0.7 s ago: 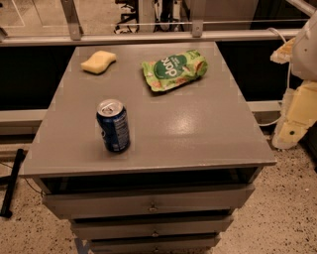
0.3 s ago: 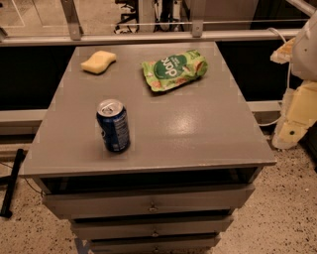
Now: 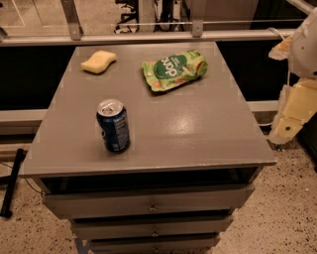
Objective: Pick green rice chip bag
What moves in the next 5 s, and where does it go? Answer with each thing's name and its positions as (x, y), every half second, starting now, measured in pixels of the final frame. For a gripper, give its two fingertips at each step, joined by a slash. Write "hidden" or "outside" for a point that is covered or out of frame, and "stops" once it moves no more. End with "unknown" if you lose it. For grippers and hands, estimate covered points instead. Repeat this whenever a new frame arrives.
green rice chip bag: (174, 70) (174, 70) (174, 70) (174, 70) (174, 70) (174, 70) (170, 70) (165, 69) (161, 71) stops
robot gripper with yellow fingers: (275, 140)/(270, 55) (254, 117)/(253, 44) (228, 97)/(234, 35) (210, 86)/(222, 35) (201, 79)/(214, 38) (195, 75)/(207, 44) (193, 74)/(201, 57) (194, 72)/(197, 66) (195, 67)/(195, 63) (198, 65)/(196, 61) (198, 66)/(196, 61)

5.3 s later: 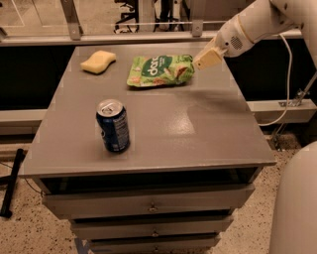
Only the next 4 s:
green rice chip bag: (161, 71) (161, 71) (161, 71) (161, 71) (161, 71) (161, 68) (164, 65) (167, 59) (170, 48)
robot gripper with yellow fingers: (197, 66)/(195, 61) (187, 73)/(195, 50) (183, 74)/(200, 38) (177, 77)/(194, 41) (173, 79)/(186, 49) (174, 78)/(183, 54) (177, 72)/(185, 53) (182, 63)/(189, 47) (186, 53)/(193, 36)

